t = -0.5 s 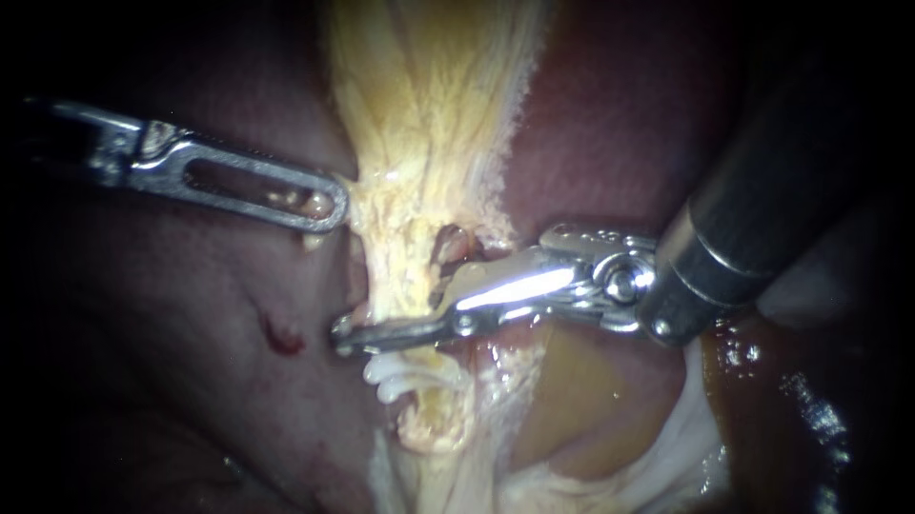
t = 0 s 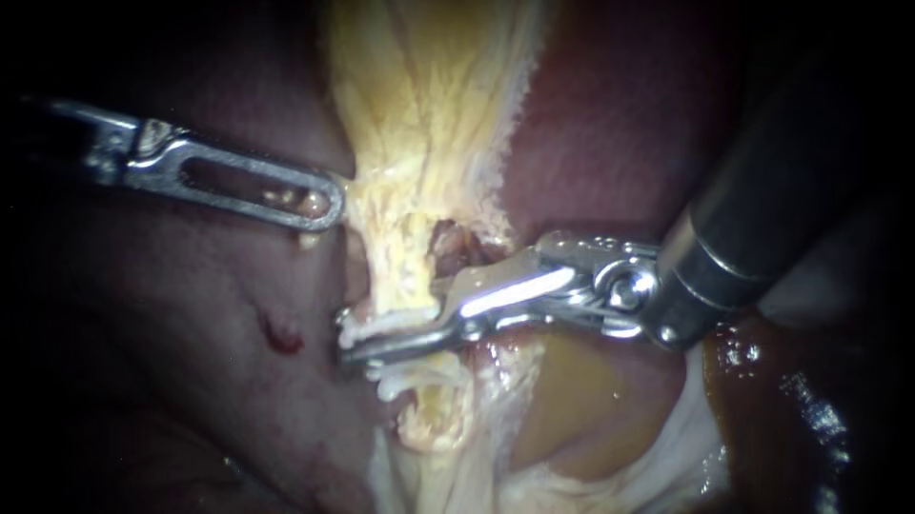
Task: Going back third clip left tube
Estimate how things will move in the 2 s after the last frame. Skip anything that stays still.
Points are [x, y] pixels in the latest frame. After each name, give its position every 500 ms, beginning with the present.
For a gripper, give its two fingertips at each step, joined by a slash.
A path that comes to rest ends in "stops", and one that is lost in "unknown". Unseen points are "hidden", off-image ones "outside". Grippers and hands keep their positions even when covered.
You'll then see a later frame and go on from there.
white plastic surgical clip: [389, 321] [389, 296] stops
right gripper: [342, 318]/[343, 357] [345, 276]/[345, 350] [410, 270]/[415, 353] [497, 253]/[505, 346] [558, 238]/[566, 338]

